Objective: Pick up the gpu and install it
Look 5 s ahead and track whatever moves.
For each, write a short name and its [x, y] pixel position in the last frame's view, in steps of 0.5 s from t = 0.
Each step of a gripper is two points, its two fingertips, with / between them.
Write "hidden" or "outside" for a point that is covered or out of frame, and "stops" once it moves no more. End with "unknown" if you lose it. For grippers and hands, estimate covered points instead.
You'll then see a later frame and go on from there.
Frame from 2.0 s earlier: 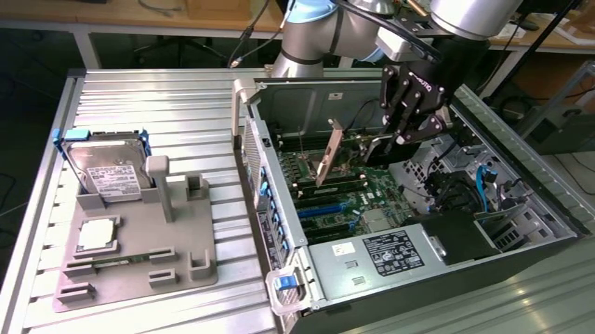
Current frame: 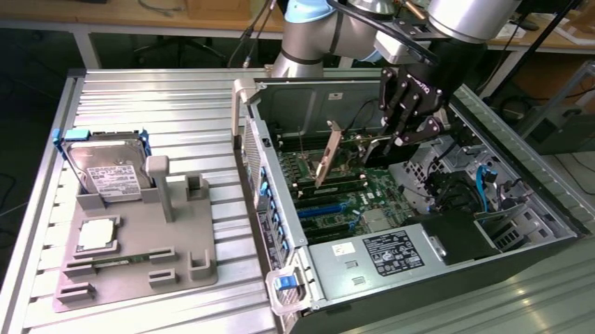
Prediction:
graphics card with metal bracket: [368, 156] [368, 156] [367, 157] [366, 158] [366, 158] [366, 159] [365, 160] [362, 162] [359, 164] stops
black two-finger gripper: [385, 154]/[382, 147] [384, 155]/[381, 147] [384, 155]/[381, 148] [383, 156]/[380, 148] [383, 157]/[380, 149] [383, 157]/[380, 150] [382, 158]/[379, 150] [379, 161]/[376, 154] [376, 164]/[373, 156] stops

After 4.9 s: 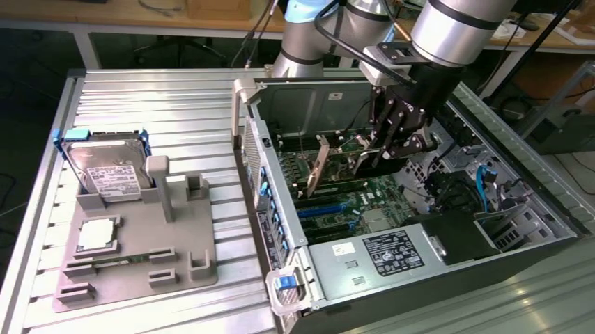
graphics card with metal bracket: [357, 166] [356, 167] [356, 168] [355, 168] [355, 169] [354, 170] [353, 171] [352, 173] [351, 174] [349, 176] [343, 180]
black two-finger gripper: [374, 166]/[371, 159] [373, 167]/[370, 160] [372, 168]/[370, 161] [372, 169]/[369, 162] [371, 170]/[369, 163] [371, 171]/[368, 164] [370, 172]/[367, 165] [369, 174]/[366, 166] [368, 175]/[365, 168] [366, 177]/[363, 170] [357, 183]/[355, 175]

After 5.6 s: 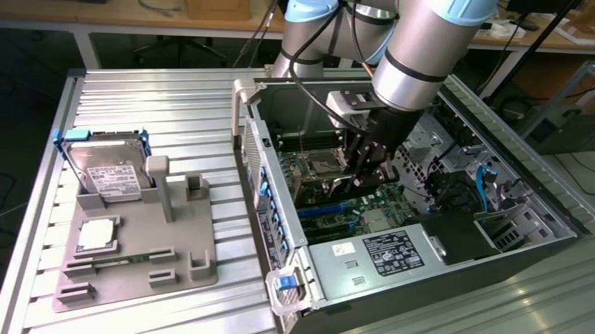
graphics card with metal bracket: [336, 186] [333, 186] [330, 187] [327, 188] [324, 188] [323, 190] stops
black two-finger gripper: [348, 189]/[346, 182] [345, 190]/[343, 183] [342, 191]/[340, 183] [339, 191]/[337, 184] [336, 192]/[334, 185] [334, 193]/[332, 186] stops

